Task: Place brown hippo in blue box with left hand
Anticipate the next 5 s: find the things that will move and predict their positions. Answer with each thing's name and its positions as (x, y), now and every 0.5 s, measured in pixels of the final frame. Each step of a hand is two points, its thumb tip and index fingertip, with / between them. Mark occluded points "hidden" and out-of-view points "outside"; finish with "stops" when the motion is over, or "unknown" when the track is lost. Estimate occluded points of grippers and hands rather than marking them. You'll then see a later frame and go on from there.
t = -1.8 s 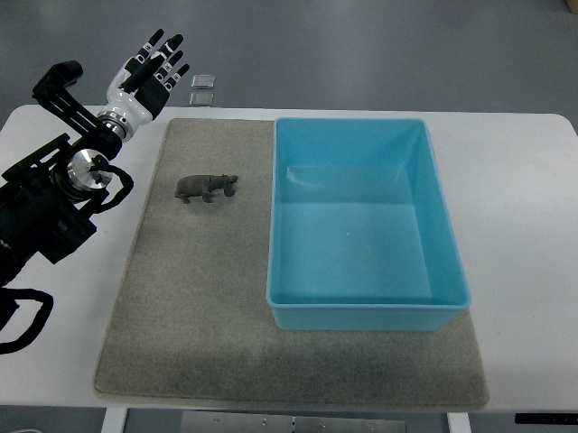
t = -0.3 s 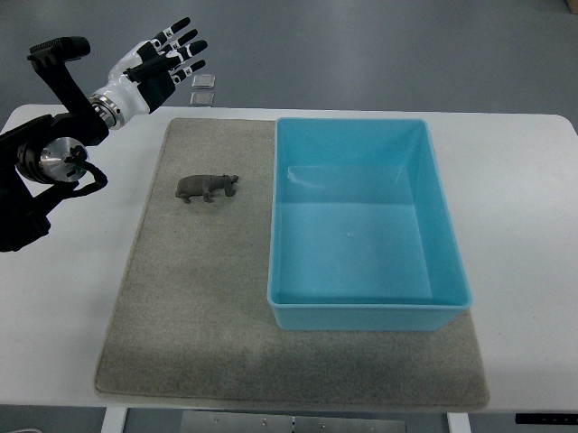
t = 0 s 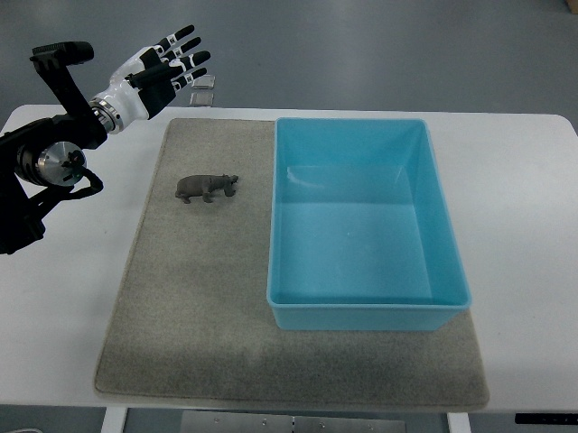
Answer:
brown toy hippo: (206, 187) (206, 187) (206, 187) (206, 187) (206, 187) (205, 188) (203, 192) (207, 179) (232, 134) (279, 120) (325, 145)
left robot hand: (209, 55)/(192, 27) (239, 122)/(236, 66) (214, 180)/(240, 118) (198, 197)/(235, 141) (186, 210)/(232, 161) (191, 209)/(231, 168) (195, 203)/(220, 182) (199, 188)/(223, 169) (222, 144)/(247, 121) (267, 132)/(295, 107) (312, 157)/(343, 133)

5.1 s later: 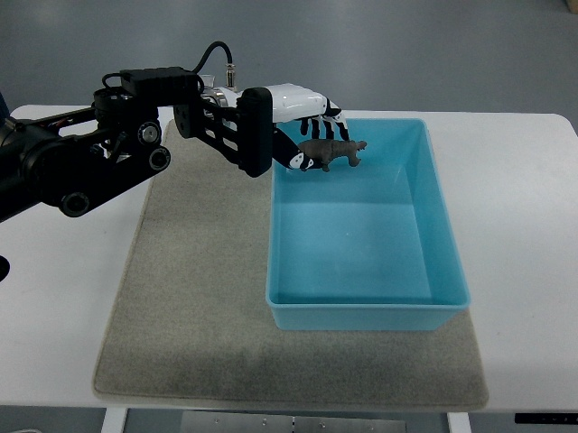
brown toy hippo: (330, 152) (343, 183) (344, 187) (342, 210) stops
left robot hand: (317, 164)/(348, 141) (330, 195)/(360, 171) (332, 198)/(361, 175) (332, 205)/(371, 171) (317, 174)/(352, 129) (292, 133)/(314, 75) (251, 95)/(240, 21) (231, 75)/(197, 23) (202, 65)/(167, 50) (188, 53)/(162, 44) (177, 42)/(155, 33)

